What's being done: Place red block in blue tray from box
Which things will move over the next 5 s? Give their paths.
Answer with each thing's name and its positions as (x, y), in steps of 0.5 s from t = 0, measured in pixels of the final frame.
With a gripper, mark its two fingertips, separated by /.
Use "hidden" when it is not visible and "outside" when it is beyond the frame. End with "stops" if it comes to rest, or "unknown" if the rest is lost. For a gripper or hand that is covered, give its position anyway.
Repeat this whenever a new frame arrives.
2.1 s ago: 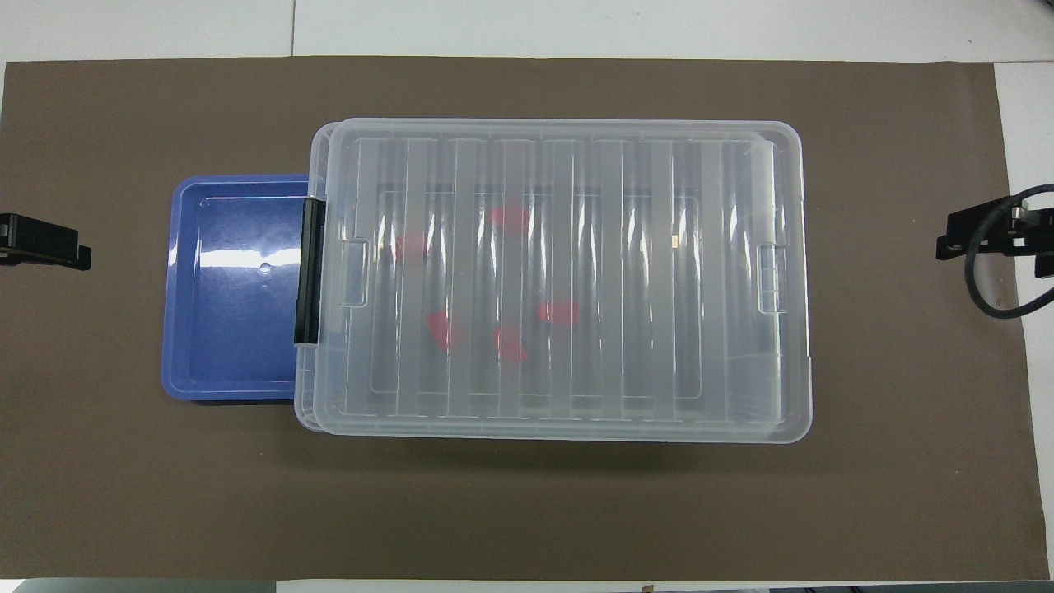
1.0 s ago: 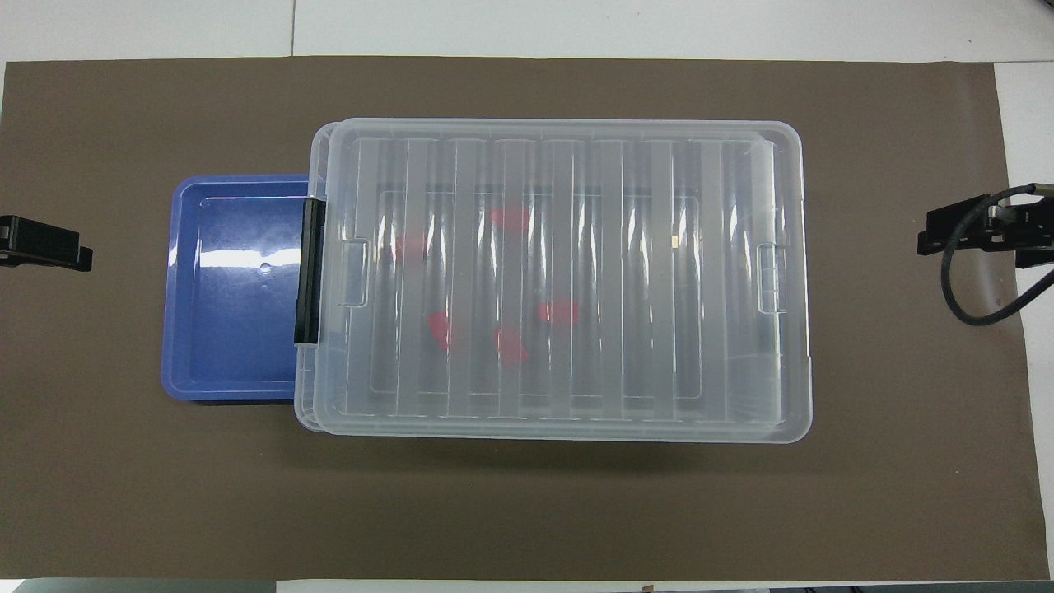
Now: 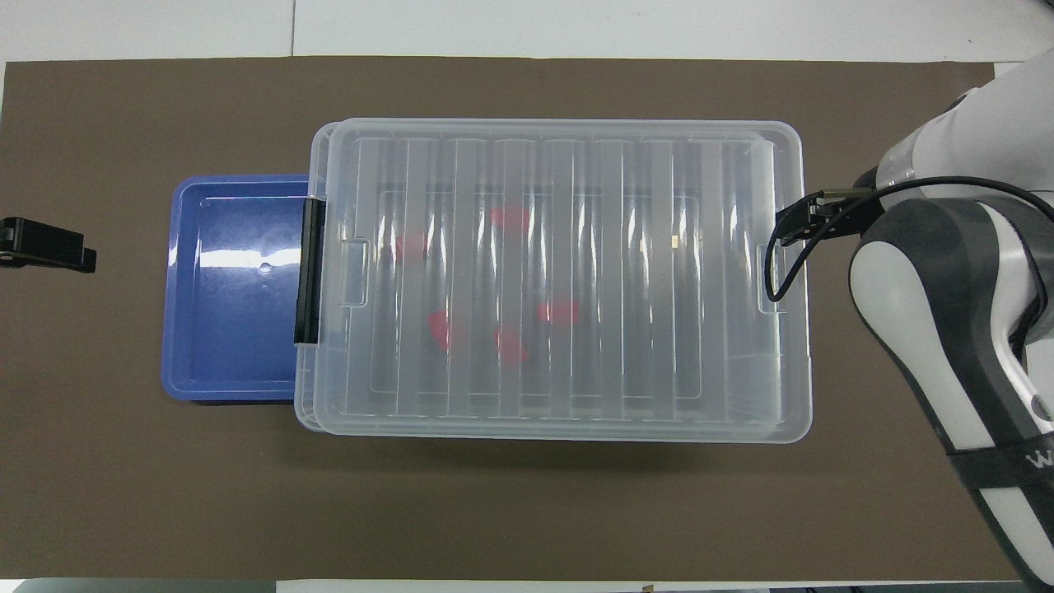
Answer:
clear plastic box lid: (563, 278) (563, 278) (565, 278) (577, 277) (611, 277) (641, 277) (673, 280) (693, 281) (714, 282) (722, 282) (730, 283)
robot's left gripper: (80, 261)/outside (80, 259)/outside (92, 260)/outside (94, 259)/(1, 262) (133, 258)/(42, 257) (205, 263)/(119, 264) (317, 276)/(237, 281) (389, 292)/(317, 300) (429, 294)/(364, 304) (452, 306)/(394, 318) (461, 315)/(412, 327)
robot's right gripper: (848, 246)/(777, 246) (844, 269)/(774, 269) (857, 276)/(787, 276) (878, 272)/(809, 273) (905, 270)/(835, 272) (941, 270)/(871, 274) (966, 271)/(895, 277) (989, 270)/(918, 277) (1010, 271)/(939, 280) (1024, 274)/(954, 283) (1027, 273)/(957, 282)

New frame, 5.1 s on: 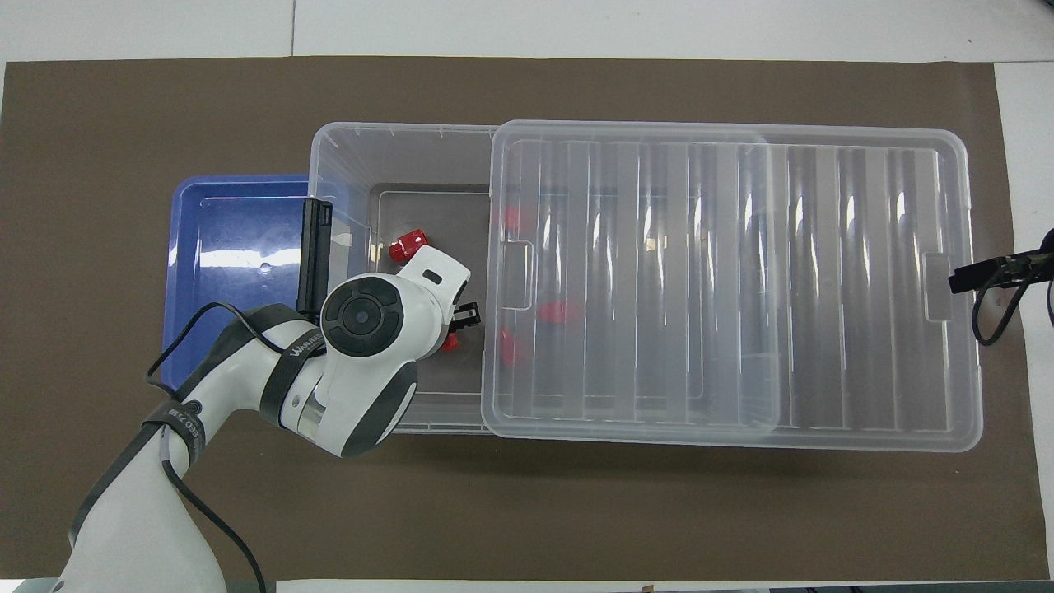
red block: (445, 333) (439, 333) (396, 337) (310, 331) (250, 320) (226, 321) (257, 320) stops
robot's left gripper: (457, 316)/(417, 327) (444, 318)/(423, 325) (408, 322)/(384, 330) (317, 315)/(290, 319) (212, 301)/(185, 301) (238, 307)/(214, 307) (263, 310)/(241, 310) (273, 304)/(219, 304) (228, 260)/(156, 259) (138, 232)/(51, 235) (91, 238)/(1, 245)
robot's right gripper: (1028, 273)/(958, 282) (1031, 271)/(960, 281) (1046, 254)/(972, 266) (1046, 237)/(965, 249) (1018, 240)/(935, 249) (1017, 242)/(934, 250) (1014, 240)/(931, 250) (1013, 241)/(929, 248) (1011, 241)/(928, 249) (1008, 241)/(923, 250) (1032, 242)/(973, 246)

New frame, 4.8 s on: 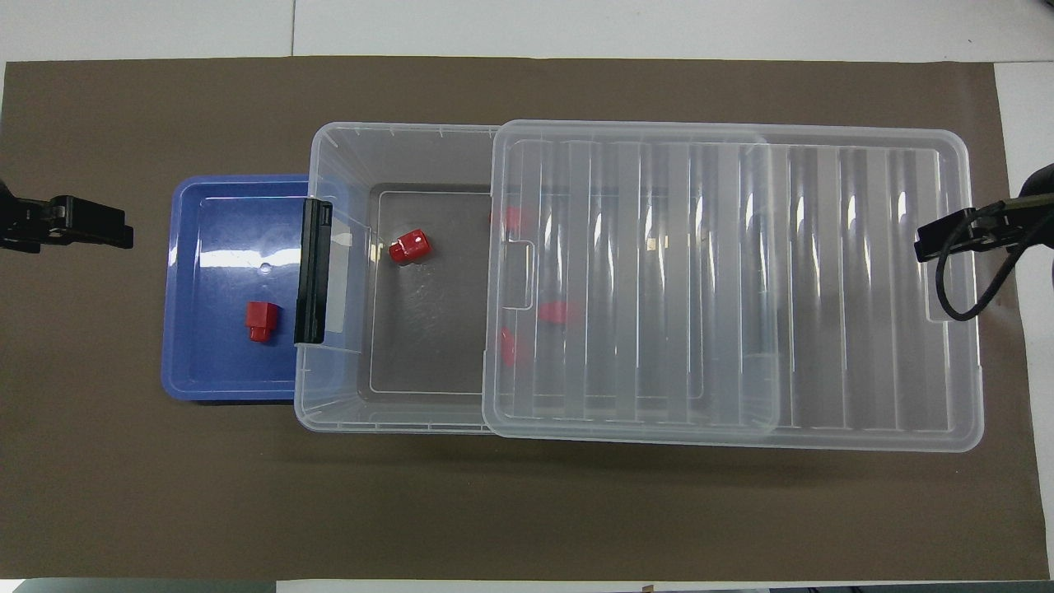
clear plastic box lid: (731, 283) (731, 283) (731, 283) (729, 283) (692, 281) (664, 280) (644, 283) (608, 290) stops
robot's right gripper: (1018, 242)/(935, 250) (1040, 249)/(1024, 250) (1002, 272)/(1001, 272) (971, 273)/(971, 273) (943, 272)/(942, 272) (903, 266)/(902, 266) (866, 263)/(866, 263) (850, 263)/(849, 263) (850, 264)/(849, 263) (848, 265)/(847, 265) (845, 283)/(845, 283)

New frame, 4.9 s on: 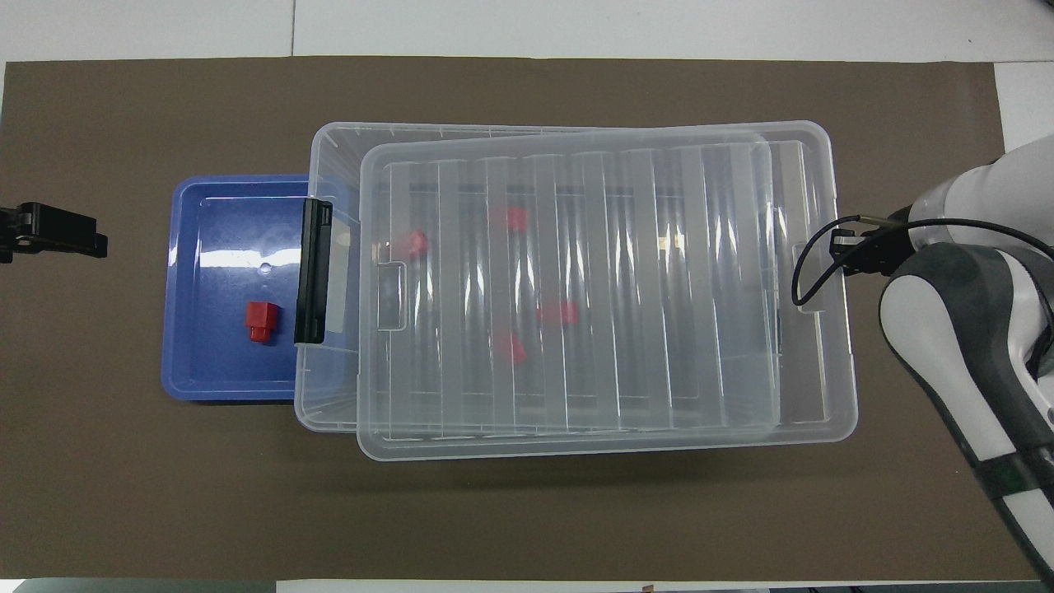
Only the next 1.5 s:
robot's right gripper: (845, 280)/(844, 280) (842, 285)/(841, 285) (850, 277)/(842, 275) (958, 251)/(885, 247)

